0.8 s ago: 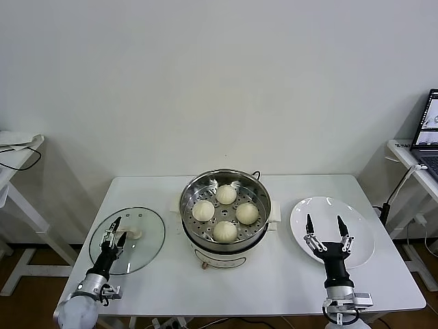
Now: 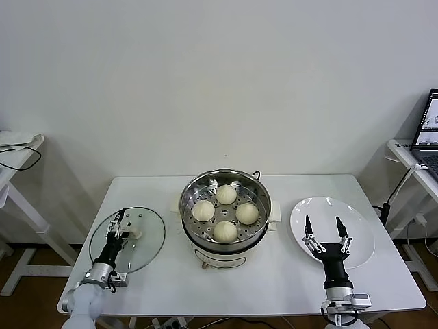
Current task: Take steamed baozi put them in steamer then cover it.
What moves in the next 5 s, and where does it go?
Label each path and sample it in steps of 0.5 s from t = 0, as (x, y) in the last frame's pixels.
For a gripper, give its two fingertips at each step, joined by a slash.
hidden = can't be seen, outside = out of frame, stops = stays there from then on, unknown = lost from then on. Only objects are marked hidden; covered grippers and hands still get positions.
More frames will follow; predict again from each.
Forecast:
glass lid with white handle: (127, 241) (124, 238) (119, 233) (109, 221) (132, 212) (176, 205) (207, 199) (220, 198) (225, 202) (225, 204) (225, 206)
robot's left gripper: (124, 207)/(130, 221) (128, 212)/(131, 220) (120, 210)/(121, 212) (100, 195)/(102, 198) (132, 181)/(133, 184) (178, 172)/(179, 175) (210, 168)/(211, 171) (223, 168)/(224, 171) (229, 171)/(229, 174) (229, 174)/(229, 177) (229, 175)/(229, 178)
robot's right gripper: (339, 217)/(309, 216) (337, 217)/(308, 216) (338, 216)/(308, 215) (340, 212)/(311, 211) (345, 215)/(315, 213) (348, 217)/(318, 214) (347, 218)/(317, 216) stops

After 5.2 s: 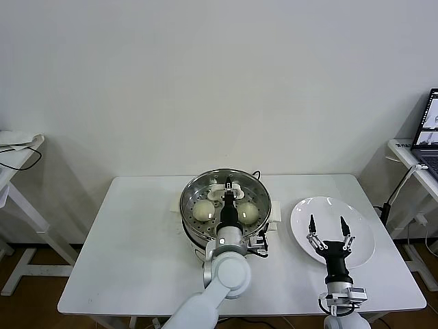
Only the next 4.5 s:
robot's left gripper: (229, 175)/(229, 178) (228, 177)/(228, 180) (226, 177)/(227, 179) (228, 174)/(229, 184) (226, 174)/(227, 191) (202, 173)/(206, 193) (132, 172)/(159, 189) (102, 199)/(138, 207) (101, 211)/(137, 217) (106, 216)/(141, 222)
robot's right gripper: (343, 217)/(314, 215) (342, 217)/(313, 215) (341, 217)/(312, 215) (341, 216)/(312, 215) (339, 216)/(310, 215) (334, 217)/(306, 217) (340, 215)/(311, 215) (347, 207)/(316, 206) stops

